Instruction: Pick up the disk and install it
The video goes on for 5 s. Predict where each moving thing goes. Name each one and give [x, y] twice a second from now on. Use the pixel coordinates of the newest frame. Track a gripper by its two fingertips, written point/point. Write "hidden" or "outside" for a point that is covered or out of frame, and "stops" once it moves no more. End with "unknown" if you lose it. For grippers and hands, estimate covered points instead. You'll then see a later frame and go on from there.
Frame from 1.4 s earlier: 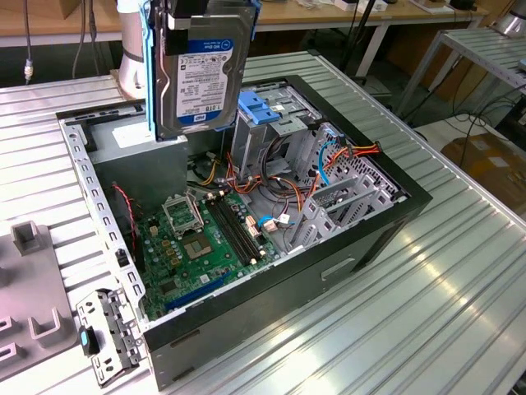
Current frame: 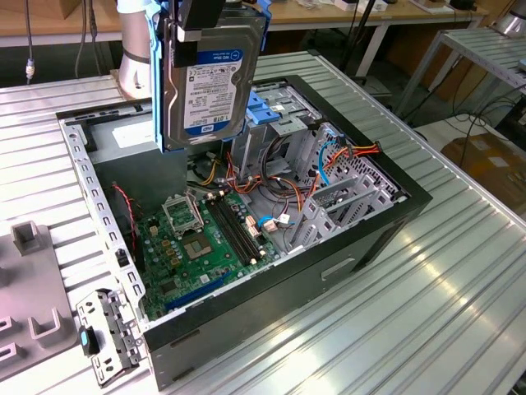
hard disk in blue caddy: [209, 78] [218, 77] [227, 77] [236, 76] [243, 80] [261, 99] [282, 104] [294, 104] [304, 109] [314, 114] [324, 119]
gripper: [174, 49]/[186, 65] [178, 49]/[190, 64] [192, 48]/[204, 63] [209, 48]/[222, 62] [215, 55]/[228, 70] [231, 71]/[244, 87] [255, 79]/[270, 94] [272, 79]/[286, 94] [279, 81]/[294, 95] [288, 90]/[303, 105] [310, 100]/[326, 115]

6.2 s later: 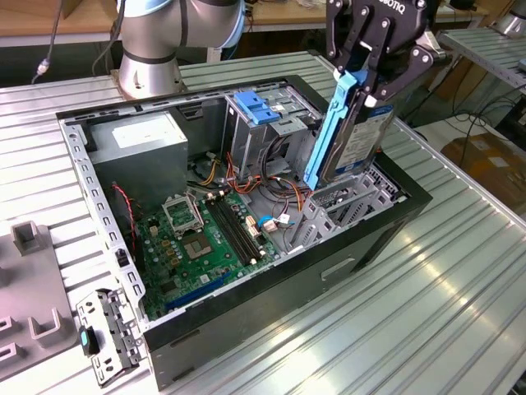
hard disk in blue caddy: [350, 130] [355, 132] [357, 135] [357, 138] [357, 142] [356, 145] [356, 147] [356, 149] stops
gripper: [342, 105]/[358, 119] [347, 108]/[363, 122] [349, 111]/[364, 125] [349, 114]/[364, 128] [348, 118]/[363, 131] [349, 121]/[364, 134] [350, 125]/[365, 139] [349, 127]/[364, 140] stops

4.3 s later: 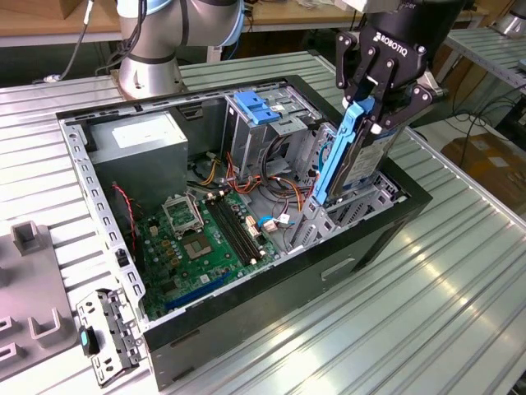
hard disk in blue caddy: [356, 151] [355, 152] [355, 152] [354, 153] [354, 154] [352, 157] [350, 161] [348, 165] [346, 169] [345, 173] [343, 176]
gripper: [349, 129]/[364, 142] [348, 130]/[363, 143] [348, 130]/[363, 143] [348, 130]/[363, 144] [348, 132]/[362, 145] [346, 135]/[360, 148] [344, 138]/[359, 152] [343, 142]/[357, 155] [341, 146]/[355, 159] [339, 149]/[353, 163] [337, 154]/[350, 167]

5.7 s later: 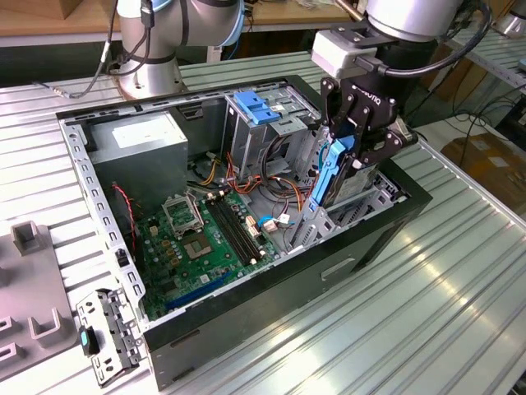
hard disk in blue caddy: [340, 182] [338, 186] [336, 190] [333, 196] [328, 211] [325, 217] stops
gripper: [334, 160]/[347, 173] [332, 164]/[345, 177] [330, 169]/[342, 182] [328, 172]/[340, 185] [327, 173]/[340, 187] [326, 171]/[341, 188] [326, 172]/[341, 188] [333, 180]/[333, 180] stops

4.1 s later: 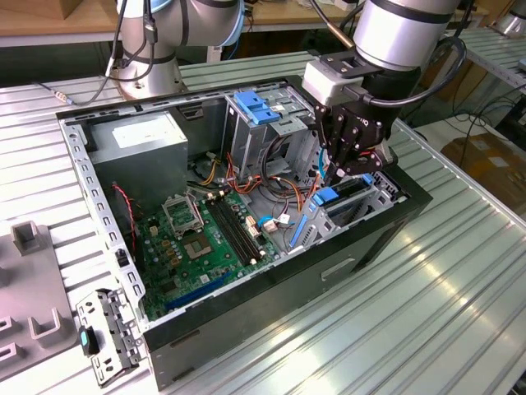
gripper: [333, 180]/[333, 180] [333, 180]/[333, 180] [333, 180]/[334, 180] [337, 179]/[337, 179] [344, 176]/[344, 176] [344, 175]/[345, 175] [346, 174]/[346, 174] [352, 171]/[352, 171] [360, 166]/[361, 166] [364, 163]/[364, 163] [368, 157]/[368, 157]

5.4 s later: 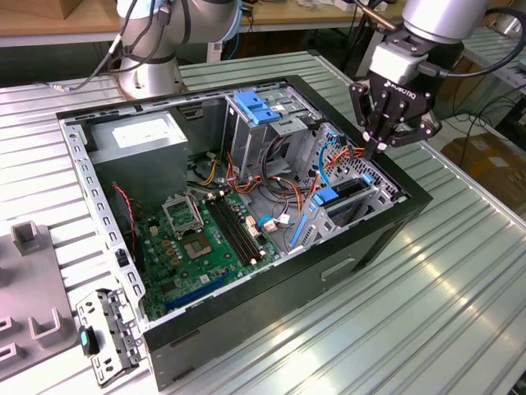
gripper: [369, 155]/[370, 155] [371, 152]/[371, 153] [372, 150]/[372, 150] [372, 150]/[372, 150] [372, 150]/[372, 150] [374, 147]/[374, 147] [374, 147]/[375, 147] [376, 144]/[376, 144] stops

